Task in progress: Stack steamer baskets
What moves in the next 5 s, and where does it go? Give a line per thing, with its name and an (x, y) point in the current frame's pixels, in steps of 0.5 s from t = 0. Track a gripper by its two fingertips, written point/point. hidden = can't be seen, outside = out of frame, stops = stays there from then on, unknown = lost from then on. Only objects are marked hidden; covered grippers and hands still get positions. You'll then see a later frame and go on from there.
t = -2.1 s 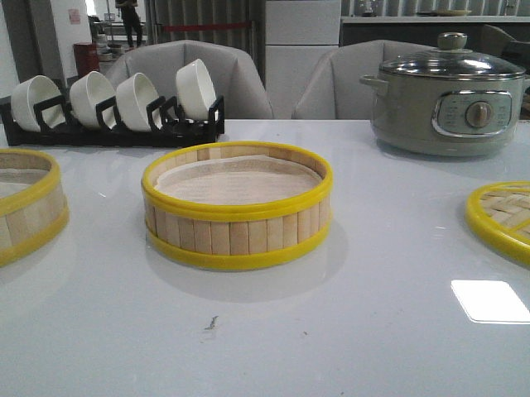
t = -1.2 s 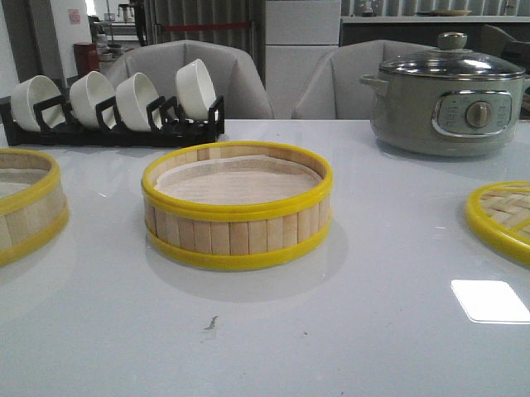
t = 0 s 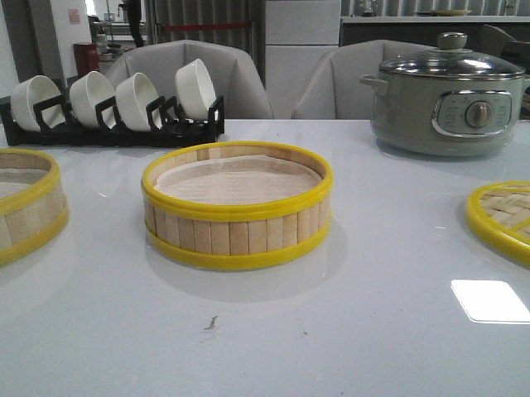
left gripper: outside outside outside outside outside outside outside outside outside (3, 136)/(44, 139) (8, 186)/(53, 190)

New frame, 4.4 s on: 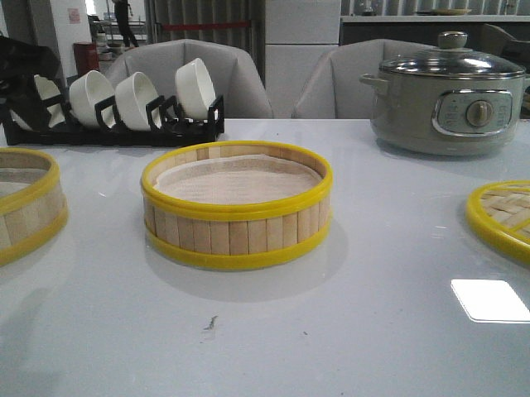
yellow-rimmed bamboo steamer basket: (25, 205) (25, 205) (25, 205) (32, 187) (128, 95) (210, 130) (231, 152) stops
left gripper: (2, 126)/(42, 129) (7, 175)/(51, 179) (8, 213)/(56, 220) (57, 172)/(79, 178) (207, 68)/(227, 73) (288, 116)/(308, 122) (310, 151)/(331, 158) (311, 153)/(332, 160) (309, 151)/(347, 160) (303, 75)/(341, 82) outside

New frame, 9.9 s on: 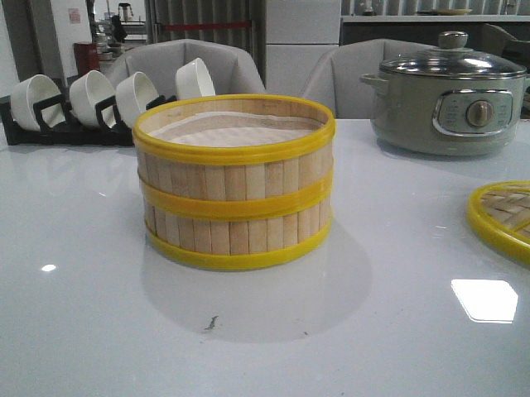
yellow-rimmed woven steamer lid: (507, 220) (507, 220) (507, 220) (507, 220) (507, 220) (507, 220) (507, 220) (505, 218) (488, 142) (339, 79) (260, 73)
right gripper: outside outside outside outside outside outside outside outside (492, 84)/(518, 85) (341, 41)/(366, 43) (257, 34)/(282, 36)

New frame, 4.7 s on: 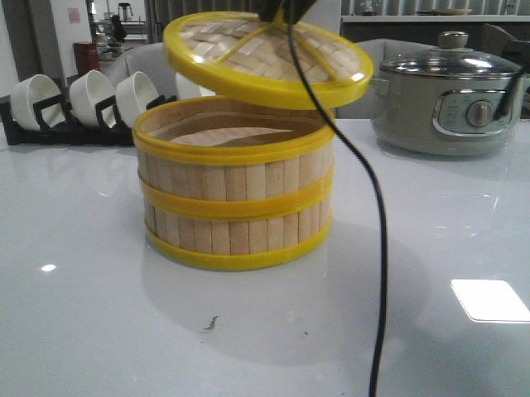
yellow-rimmed woven steamer lid: (268, 60) (255, 82) (242, 104) (234, 118) stops
right gripper: (267, 20)/(291, 22) (250, 43)/(276, 45) (234, 66)/(260, 68) (226, 75)/(254, 76) (229, 61)/(262, 63) outside outside outside outside outside outside

